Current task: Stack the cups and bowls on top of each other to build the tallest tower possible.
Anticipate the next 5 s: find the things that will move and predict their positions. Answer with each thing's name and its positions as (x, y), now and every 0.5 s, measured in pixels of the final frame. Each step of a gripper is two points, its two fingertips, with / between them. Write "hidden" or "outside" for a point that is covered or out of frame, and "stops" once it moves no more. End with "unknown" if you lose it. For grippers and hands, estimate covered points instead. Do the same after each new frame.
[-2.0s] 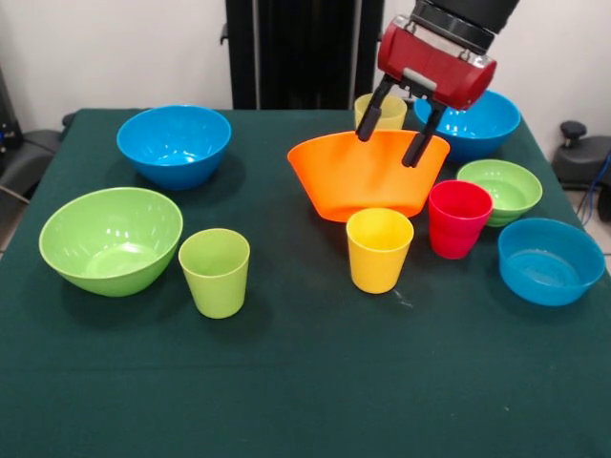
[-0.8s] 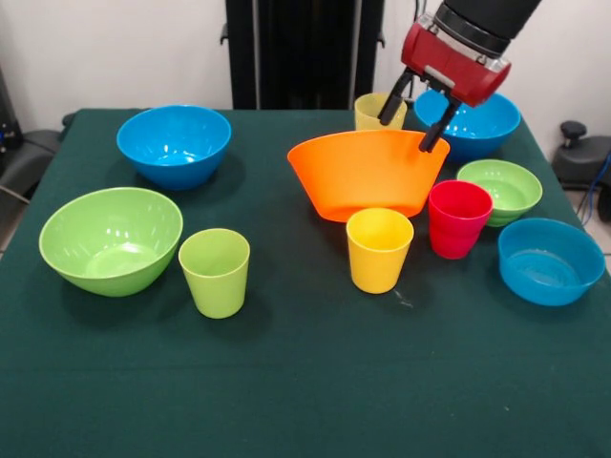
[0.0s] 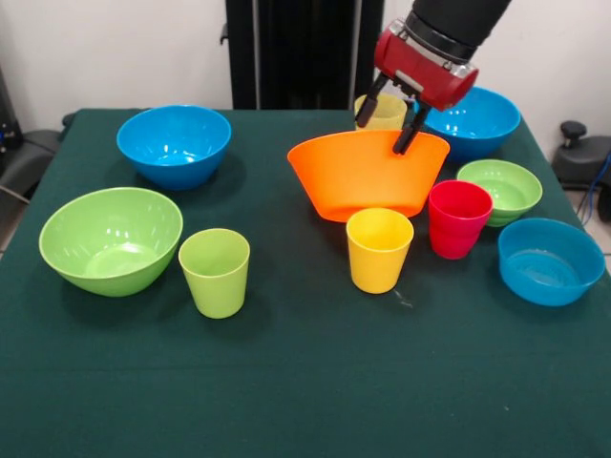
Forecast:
large orange bowl: (368, 174) (365, 176) (366, 178) (362, 177) (336, 173) (358, 183) (359, 168) (371, 128) (381, 100) (390, 98) (395, 108)
bright yellow cup: (379, 249) (380, 251) (382, 254) stops
gripper: (399, 147)/(371, 127) (384, 161)/(357, 141) (385, 171)/(358, 152) (392, 171)/(365, 153) (395, 160)/(395, 160) (406, 164)/(406, 164) (398, 157)/(398, 157) (403, 117)/(403, 117) (415, 88)/(415, 88) (434, 91)/(434, 91) (448, 104)/(448, 104)

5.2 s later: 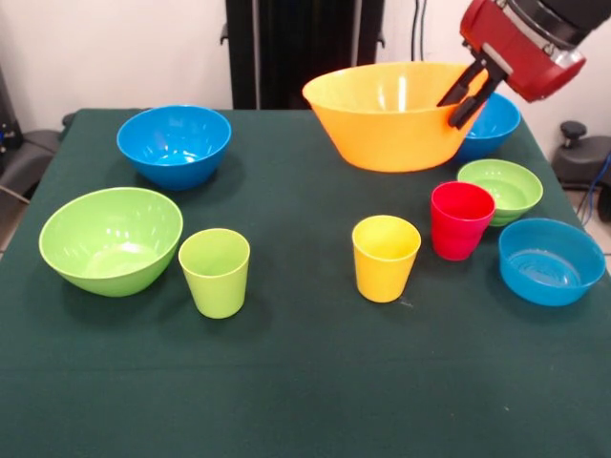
large orange bowl: (394, 114) (385, 135) (373, 150) (377, 160) (392, 167) (401, 177) (399, 186) (393, 187) (390, 185) (388, 188) (384, 191)
gripper: (449, 119)/(449, 119) (437, 146)/(437, 146) (425, 165)/(425, 165) (430, 179)/(430, 179) (447, 190)/(447, 190) (458, 203)/(458, 203) (454, 211)/(454, 211) (446, 219)/(446, 219) (442, 218)/(442, 218) (441, 222)/(441, 222) (445, 242)/(445, 242)

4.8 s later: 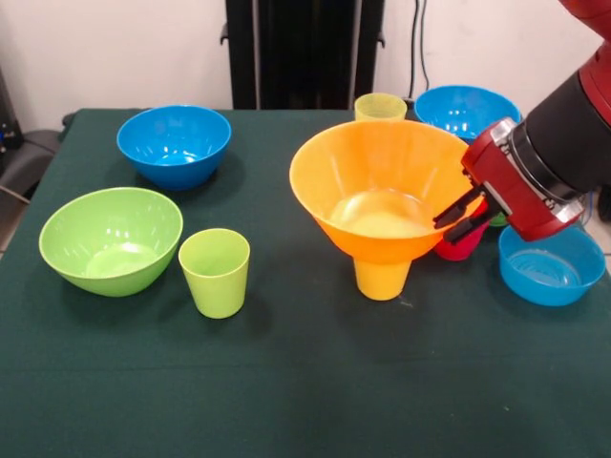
large orange bowl: (387, 189) (381, 195) (389, 196) (423, 177) (442, 141) (434, 119) (422, 122) (410, 144) (394, 172) (381, 179) (377, 179)
gripper: (443, 233)/(443, 233) (451, 250)/(451, 250) (458, 254)/(458, 254) (486, 219)/(486, 219) (514, 154)/(514, 154) (495, 126)/(495, 126) (482, 125)/(482, 125) (474, 150)/(474, 150) (457, 181)/(457, 181) (439, 191)/(439, 191) (433, 191)/(433, 191)

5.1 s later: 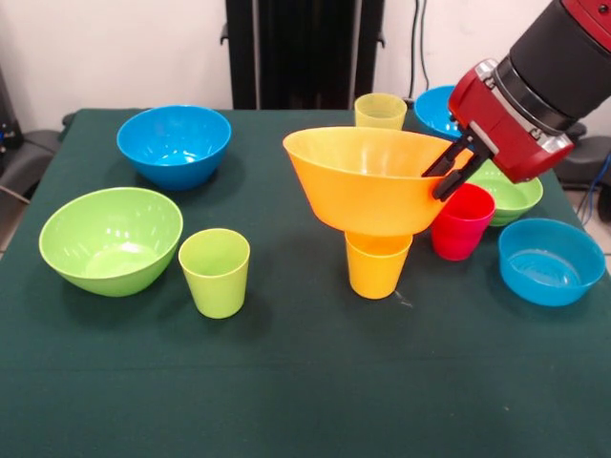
large orange bowl: (376, 179) (374, 180) (369, 182) (357, 182) (351, 181) (354, 181) (371, 175) (384, 171) (386, 171) (386, 171) (380, 172)
bright yellow cup: (377, 255) (377, 255) (377, 255) (378, 254) (379, 254) (381, 253) (374, 248) (368, 245) stops
gripper: (432, 192)/(432, 192) (431, 193)/(431, 193) (425, 196)/(425, 196) (413, 210)/(413, 210) (418, 214)/(418, 214) (424, 211)/(424, 211) (433, 203)/(433, 203) (439, 197)/(439, 197) (441, 196)/(441, 196) (441, 197)/(441, 197) (436, 206)/(436, 206)

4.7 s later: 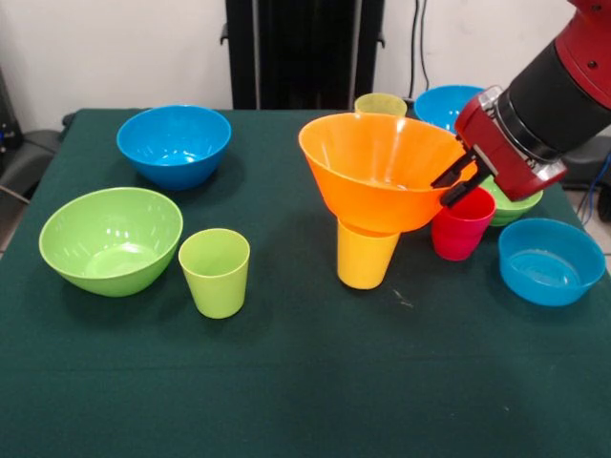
large orange bowl: (387, 171) (375, 173) (373, 173) (371, 176) (370, 178) (365, 184) (348, 184) (344, 180) (341, 181) (343, 183) (349, 184)
gripper: (441, 199)/(441, 199) (433, 208)/(433, 208) (429, 214)/(429, 214) (430, 216)/(430, 216) (426, 217)/(426, 217) (416, 212)/(416, 212) (397, 204)/(397, 204) (389, 200)/(389, 200) (392, 204)/(392, 204) (397, 216)/(397, 216) (412, 222)/(412, 222)

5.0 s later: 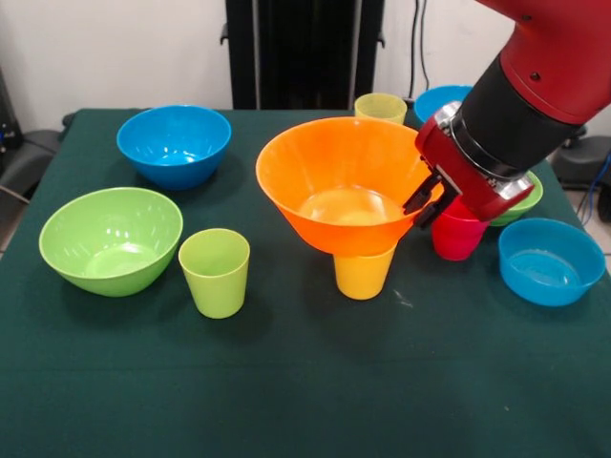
large orange bowl: (349, 184) (353, 184) (360, 185) (375, 184) (393, 177) (388, 180) (382, 179) (365, 176) (366, 177) (388, 176) (392, 176)
bright yellow cup: (364, 256) (364, 256) (364, 256) (364, 256) (364, 256) (364, 256) (364, 256) (364, 256) (364, 253) (364, 245) (364, 243)
red cup: (461, 220) (461, 220) (461, 220) (461, 220) (461, 220) (461, 220) (461, 220) (461, 220) (465, 221) (476, 225) (478, 225)
gripper: (413, 222)/(413, 222) (422, 216)/(422, 216) (429, 213)/(429, 213) (443, 210)/(443, 210) (456, 198)/(456, 198) (456, 199)/(456, 199) (445, 200)/(445, 200) (426, 196)/(426, 196) (425, 205)/(420, 198) (435, 217)/(409, 185) (434, 215)/(409, 184)

